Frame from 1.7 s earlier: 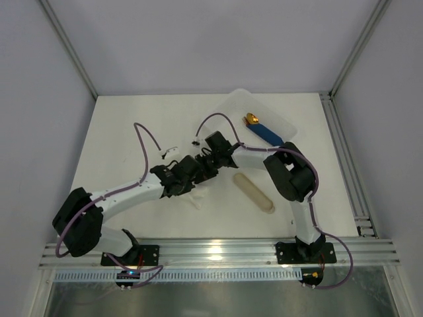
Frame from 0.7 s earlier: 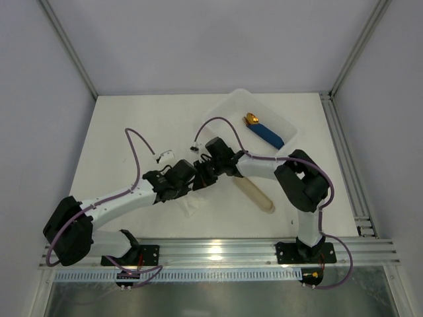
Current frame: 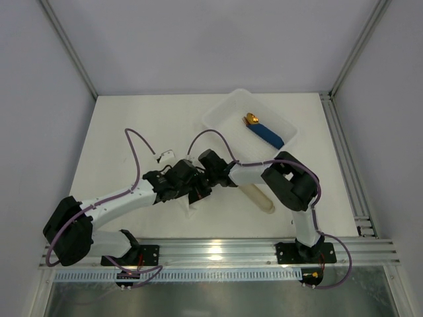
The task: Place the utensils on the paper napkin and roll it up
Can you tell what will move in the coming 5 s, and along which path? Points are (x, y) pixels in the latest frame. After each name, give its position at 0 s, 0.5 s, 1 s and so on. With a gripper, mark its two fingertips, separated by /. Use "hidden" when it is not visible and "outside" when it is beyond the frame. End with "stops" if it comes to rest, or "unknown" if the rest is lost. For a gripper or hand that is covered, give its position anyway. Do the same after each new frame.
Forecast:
white paper napkin: (188, 192) (188, 192) (188, 191) (188, 190) (191, 188) (193, 186) (194, 185) stops
robot's left gripper: (184, 188)/(184, 188) (185, 187)/(185, 187) (185, 187)/(185, 187) (187, 185)/(187, 185) (191, 183)/(191, 183) (196, 182)/(196, 182) (196, 182)/(196, 182) (197, 181)/(197, 181) (197, 181)/(197, 181) (197, 179)/(197, 179) (198, 177)/(198, 177)
robot's right gripper: (188, 203)/(188, 203) (188, 204)/(188, 204) (191, 195)/(191, 195) (193, 198)/(193, 198) (193, 202)/(193, 202) (194, 203)/(194, 203) (197, 202)/(197, 202) (207, 198)/(207, 198) (200, 200)/(200, 200) stops

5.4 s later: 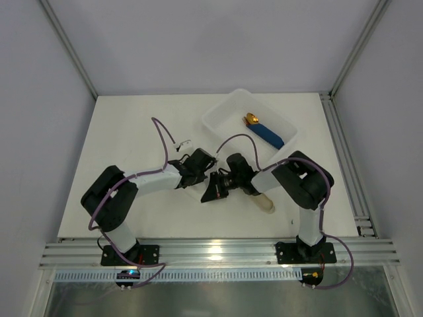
robot's left gripper: (199, 177)/(199, 177) (199, 177)/(199, 177) (199, 175)/(199, 175) (201, 174)/(201, 174) (201, 173)/(201, 173) (194, 157)/(203, 156) (195, 166)/(195, 166) (203, 171)/(203, 171) (204, 176)/(204, 176) (205, 172)/(205, 172) (205, 170)/(205, 170)

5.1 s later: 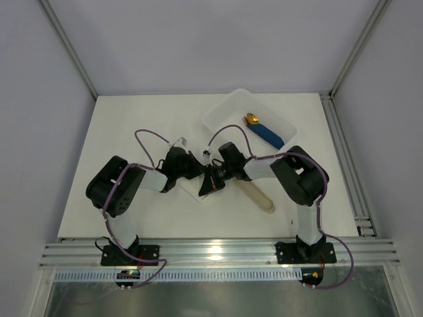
robot's left gripper: (206, 169)/(206, 169) (208, 167)/(208, 167) (209, 166)/(209, 166) (207, 168)/(207, 168) (196, 170)/(200, 168) (194, 180)/(194, 180) (203, 184)/(203, 184) (205, 181)/(205, 181) stops
robot's right gripper: (200, 194)/(200, 194) (199, 194)/(199, 194) (202, 202)/(202, 202) (202, 204)/(202, 204) (200, 204)/(200, 204) (200, 204)/(200, 204) (200, 204)/(200, 204) (200, 204)/(200, 204) (197, 194)/(197, 194) (202, 203)/(202, 203) (202, 204)/(202, 204)

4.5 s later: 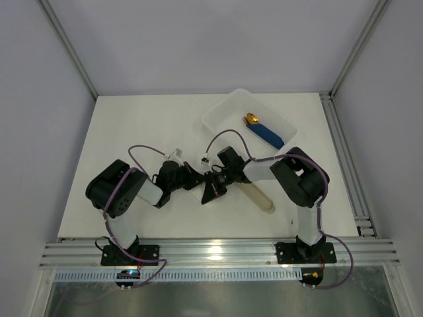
white paper napkin: (196, 188) (196, 188) (196, 188) (196, 188) (196, 188) (196, 188) (195, 188) (187, 190) (184, 190) (180, 191) (179, 191)
robot's left gripper: (206, 178)/(206, 178) (206, 178)/(206, 178) (206, 178)/(206, 178) (206, 178)/(206, 178) (206, 178)/(206, 178) (206, 178)/(206, 178) (206, 178)/(206, 178) (196, 183)/(197, 183) (185, 188)/(190, 186) (169, 186)/(178, 182) (160, 205)/(168, 199)
robot's right gripper: (202, 203)/(202, 203) (202, 204)/(202, 204) (201, 205)/(201, 205) (204, 213)/(204, 213) (208, 194)/(215, 192) (208, 191)/(217, 188) (204, 195)/(211, 191) (202, 197)/(209, 194) (200, 197)/(207, 194) (191, 191)/(198, 190) (182, 189)/(189, 188)

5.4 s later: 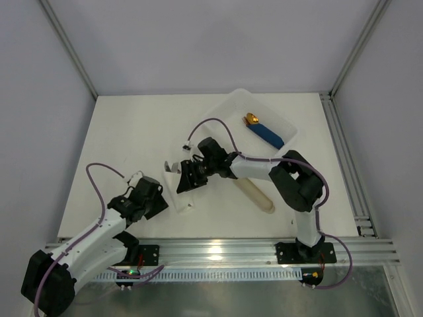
robot's left gripper: (158, 210)/(167, 204) (156, 213)/(165, 206) (153, 213)/(163, 205) (149, 212)/(158, 203) (141, 212)/(149, 202) (139, 211)/(148, 201) (142, 204)/(148, 198) (161, 189)/(162, 188) (158, 195)/(158, 194) (156, 200)/(156, 200) (156, 203)/(156, 203)
robot's right gripper: (178, 191)/(186, 189) (188, 191)/(200, 189) (181, 188)/(190, 187) (169, 192)/(176, 190) (162, 200)/(169, 197) (154, 204)/(162, 201) (173, 198)/(181, 193) (183, 200)/(191, 194) (172, 191)/(182, 185) (176, 192)/(180, 190) (181, 188)/(181, 188)

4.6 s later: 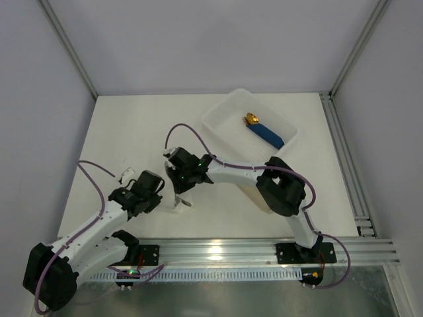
robot's left gripper: (156, 201)/(156, 201) (155, 203)/(156, 203) (155, 207)/(155, 207) (156, 201)/(160, 198) (166, 207)/(166, 207) (179, 206)/(179, 206) (179, 214)/(179, 214) (181, 215)/(181, 215) (181, 215)/(181, 215) (180, 215)/(180, 215) (168, 198)/(169, 197)
robot's right gripper: (176, 192)/(180, 190) (187, 190)/(187, 190) (205, 192)/(209, 189) (184, 199)/(191, 187) (186, 197)/(188, 194) (186, 198)/(189, 196) (183, 196)/(186, 194) (183, 200)/(190, 196) (180, 201)/(187, 197) (176, 202)/(183, 198) (190, 200)/(198, 194)

